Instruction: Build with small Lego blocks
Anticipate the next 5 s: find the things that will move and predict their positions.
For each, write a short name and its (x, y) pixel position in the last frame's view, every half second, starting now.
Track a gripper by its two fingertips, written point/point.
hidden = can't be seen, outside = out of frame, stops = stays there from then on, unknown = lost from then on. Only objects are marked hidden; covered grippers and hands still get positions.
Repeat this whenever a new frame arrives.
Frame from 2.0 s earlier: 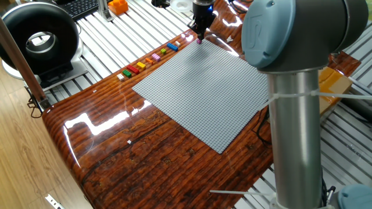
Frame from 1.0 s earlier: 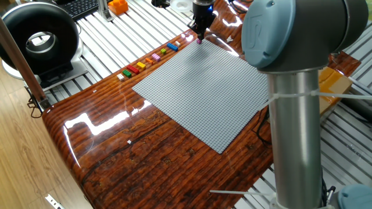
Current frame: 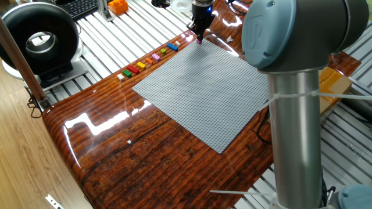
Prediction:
gripper: (195, 43)/(195, 43) (198, 42)/(198, 41) (199, 41)/(199, 41) (199, 41)/(199, 40) (198, 40)/(198, 40) (201, 40)/(201, 39) (200, 39)/(201, 37) (194, 37)/(198, 34) (185, 38)/(190, 35) (177, 37)/(183, 34) (174, 37)/(179, 35)

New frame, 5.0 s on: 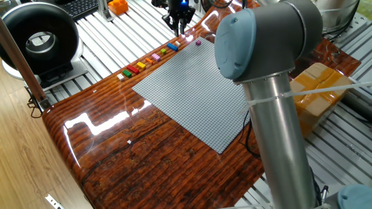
small white Lego brick: (177, 44) (177, 44) (177, 44) (177, 44) (177, 44) (178, 43) (182, 42) (187, 41) (192, 35) stops
gripper: (173, 37)/(179, 35) (172, 40)/(178, 38) (173, 42)/(178, 40) (173, 43)/(179, 41) (174, 44)/(179, 42) (176, 44)/(177, 43) (177, 44)/(177, 43) (180, 43)/(180, 42) (186, 39)/(187, 39) (193, 35)/(193, 35) (195, 40)/(195, 40)

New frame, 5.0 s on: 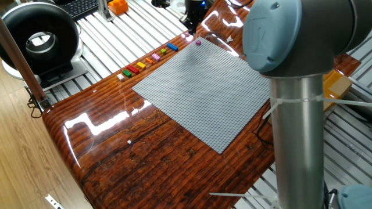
small white Lego brick: (192, 35) (197, 44) (197, 47) (195, 47) (195, 47) (195, 47) (196, 47) stops
gripper: (193, 35)/(193, 35) (195, 40)/(196, 40) (197, 43)/(197, 43) (198, 45)/(198, 45) (195, 46)/(195, 46) (194, 46)/(194, 46) (192, 46)/(192, 46) (192, 45)/(192, 45) (192, 47)/(197, 43) stops

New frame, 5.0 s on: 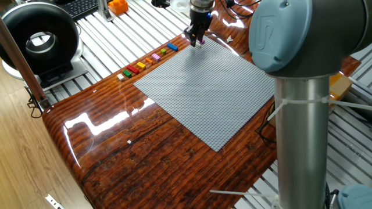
gripper: (192, 46)/(199, 41) (189, 42)/(196, 37) (179, 41)/(187, 37) (173, 41)/(180, 37) (170, 42)/(176, 39) (168, 44)/(174, 40) (169, 47)/(174, 44) (173, 49)/(178, 44) stops

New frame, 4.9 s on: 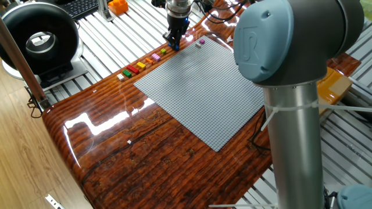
long blue Lego brick: (174, 46) (175, 45) (175, 45) (182, 41) (185, 39) (186, 40) (190, 43) (192, 43) (194, 43) stops
gripper: (173, 48)/(176, 46) (175, 46)/(175, 46) (178, 43)/(178, 43) (183, 41)/(183, 41) (189, 43)/(189, 43) (192, 45)/(192, 45) (192, 45)/(192, 45) (191, 45)/(191, 45) (194, 44)/(194, 44) stops

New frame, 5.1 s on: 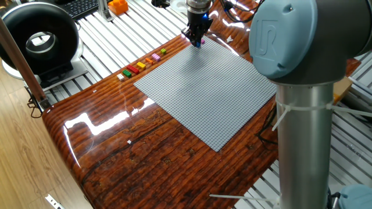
gripper: (196, 45)/(196, 45) (196, 47)/(197, 47) (196, 48)/(196, 48) (195, 49)/(196, 49) (195, 50)/(195, 50) (194, 50)/(194, 50) (192, 49)/(192, 49) (190, 50)/(193, 48) (192, 51)/(199, 45) (193, 50)/(201, 45) (196, 49)/(201, 46)

